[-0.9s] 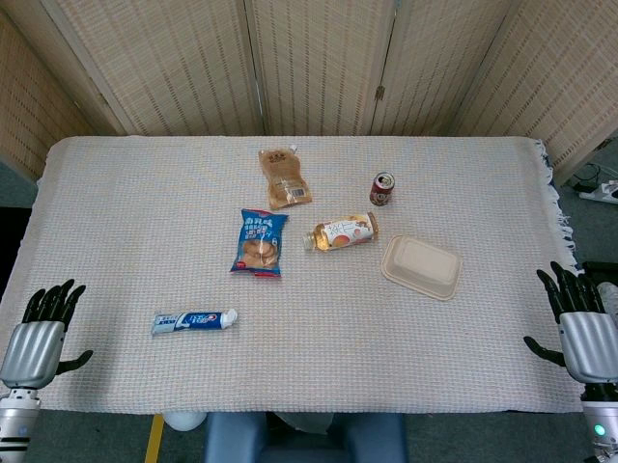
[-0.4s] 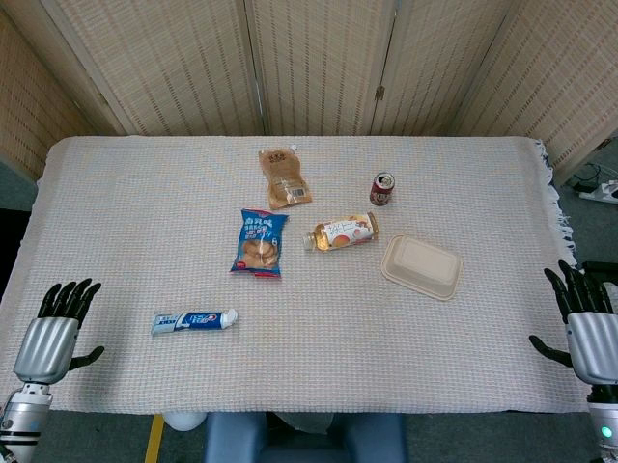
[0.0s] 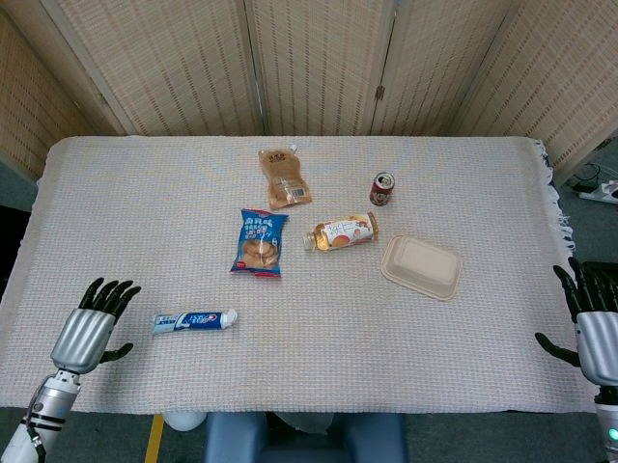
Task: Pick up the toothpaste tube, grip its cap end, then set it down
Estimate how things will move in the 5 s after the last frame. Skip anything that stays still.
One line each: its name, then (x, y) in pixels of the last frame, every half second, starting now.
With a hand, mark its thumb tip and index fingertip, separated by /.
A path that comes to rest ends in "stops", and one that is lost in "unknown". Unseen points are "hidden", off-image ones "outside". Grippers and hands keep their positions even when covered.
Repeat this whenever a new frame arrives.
blue and white toothpaste tube: (194, 321) (194, 321) (193, 320) (192, 320) (195, 320) (200, 309) (224, 304) (255, 308) (261, 312) (262, 309) (270, 310)
left robot hand: (131, 345)/(140, 288) (161, 341)/(180, 291) (168, 327)/(182, 283) (174, 326)/(185, 293) (184, 325)/(192, 306) (192, 317)/(194, 302) (217, 313)/(217, 298) (246, 316)/(248, 300) (254, 319)/(256, 304) (254, 319)/(255, 303) (262, 321)/(262, 305)
right robot hand: (537, 335)/(554, 267) (536, 334)/(554, 266) (537, 335)/(556, 267) (537, 336)/(555, 269) (538, 338)/(558, 271) (515, 336)/(526, 268) (419, 343)/(397, 292) (347, 348)/(314, 311) (330, 345)/(298, 310) (339, 337)/(310, 301) (332, 346)/(301, 291)

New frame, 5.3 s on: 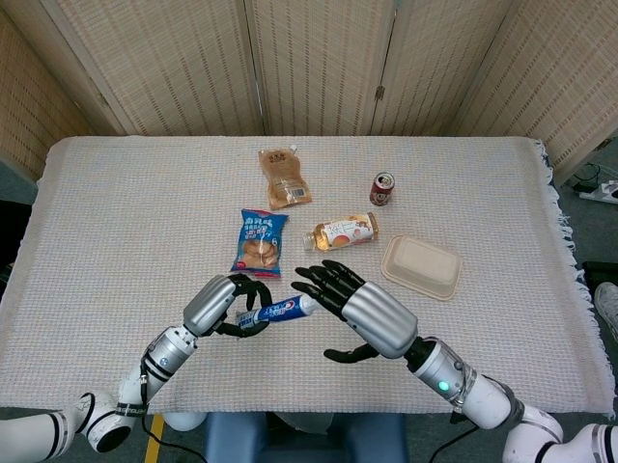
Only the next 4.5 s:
blue and white toothpaste tube: (276, 312) (284, 313) (285, 310) (286, 310) (286, 310) (286, 310) (274, 308) (248, 304) (224, 299) (222, 302)
left robot hand: (267, 322)/(267, 306) (277, 322)/(278, 306) (277, 320)/(278, 303) (278, 320)/(279, 304) (278, 319)/(279, 303) (278, 319)/(278, 302) (266, 316)/(267, 300) (241, 312)/(242, 297) (215, 308)/(219, 277) (194, 294)/(194, 242)
right robot hand: (325, 353)/(292, 285) (302, 371)/(277, 287) (302, 363)/(279, 280) (296, 359)/(272, 278) (292, 361)/(266, 280) (295, 362)/(271, 279) (317, 353)/(296, 269) (346, 342)/(331, 256) (363, 339)/(351, 255) (395, 329)/(391, 248)

